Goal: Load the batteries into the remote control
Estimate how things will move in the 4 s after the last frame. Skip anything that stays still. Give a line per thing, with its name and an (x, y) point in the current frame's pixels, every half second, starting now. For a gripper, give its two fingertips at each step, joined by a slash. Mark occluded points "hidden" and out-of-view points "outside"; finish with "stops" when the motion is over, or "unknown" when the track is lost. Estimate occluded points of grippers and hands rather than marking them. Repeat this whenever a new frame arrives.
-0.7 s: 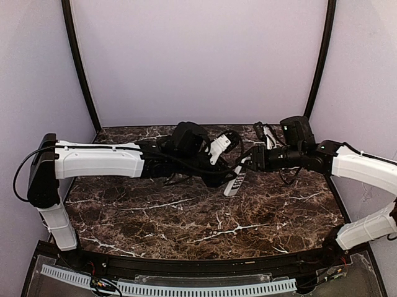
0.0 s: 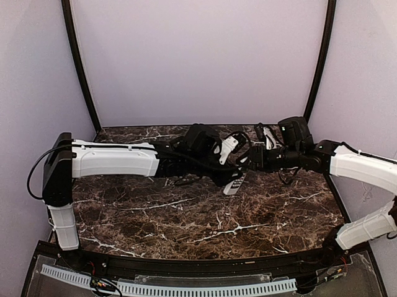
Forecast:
white remote control: (237, 176) (229, 176) (204, 178) (196, 177) (197, 183) (196, 188) stops
robot's left gripper: (235, 170)/(241, 175) (235, 171)/(238, 173) (202, 175)/(205, 175) (194, 174)/(196, 173) (194, 179)/(197, 178) (191, 184)/(197, 181) (179, 179)/(196, 176) (142, 144)/(164, 146) (120, 179)/(142, 179)
robot's right gripper: (237, 162)/(247, 164) (235, 157)/(253, 162) (248, 154)/(264, 159) (244, 161)/(260, 165) (243, 163)/(257, 167) (243, 162)/(258, 166) (244, 162)/(259, 166) (245, 164)/(259, 164) (249, 189)/(265, 187)

